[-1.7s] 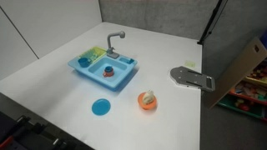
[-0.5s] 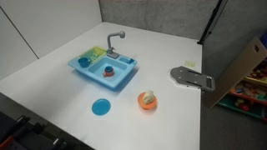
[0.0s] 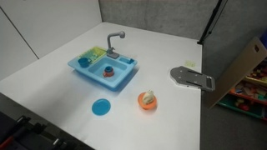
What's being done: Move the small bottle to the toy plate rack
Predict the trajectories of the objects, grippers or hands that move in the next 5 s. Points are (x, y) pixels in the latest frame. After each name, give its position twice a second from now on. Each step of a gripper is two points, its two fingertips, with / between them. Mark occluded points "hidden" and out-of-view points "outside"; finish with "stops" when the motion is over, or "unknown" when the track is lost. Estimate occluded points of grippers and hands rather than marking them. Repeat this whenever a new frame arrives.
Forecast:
gripper: outside (56, 7)/(57, 1) (80, 12)/(78, 6) (102, 28)/(98, 21) (118, 53)/(114, 44) (131, 67)/(124, 57) (132, 69)/(124, 59) (133, 74)/(127, 62) (138, 77)/(133, 65) (145, 85)/(140, 73) (151, 95)/(145, 82)

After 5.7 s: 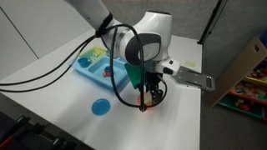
small cream bottle: (148, 97) (149, 99) (149, 92) (146, 79) (132, 69) (119, 64) (118, 63) (109, 57) (100, 48) (94, 44) (91, 46)
orange toy plate: (147, 100) (148, 103) (149, 109) (150, 114) stops
gripper: (154, 104)/(148, 93) (152, 102)/(149, 98) (152, 91)/(150, 87) (149, 78)/(146, 74) (133, 66)/(130, 63) (119, 62)/(117, 59) (119, 62)/(116, 59) (109, 55)/(107, 53) (100, 47)/(97, 44) (95, 43)/(92, 41) (91, 44)/(89, 42)

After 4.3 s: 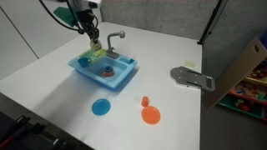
small cream bottle: (96, 45) (92, 44) (91, 49) (91, 52) (91, 54) (91, 55) (92, 56) (91, 55) (92, 55) (93, 54) (94, 53)
gripper: (96, 44)/(93, 41) (92, 43)/(89, 41) (91, 47)/(89, 45) (92, 51)/(89, 49) (92, 53)/(89, 51) (93, 55)/(90, 53) (93, 55)/(90, 53) (92, 54)/(89, 53) (93, 54)/(90, 52) (93, 51)/(90, 49) (95, 53)/(91, 51)

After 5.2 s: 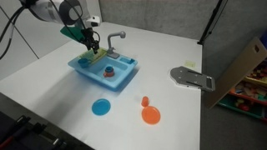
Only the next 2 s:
gripper: (96, 53)/(90, 50) (103, 46)/(94, 41) (105, 40)/(94, 35) (98, 31)/(87, 26) (86, 15)/(70, 11)

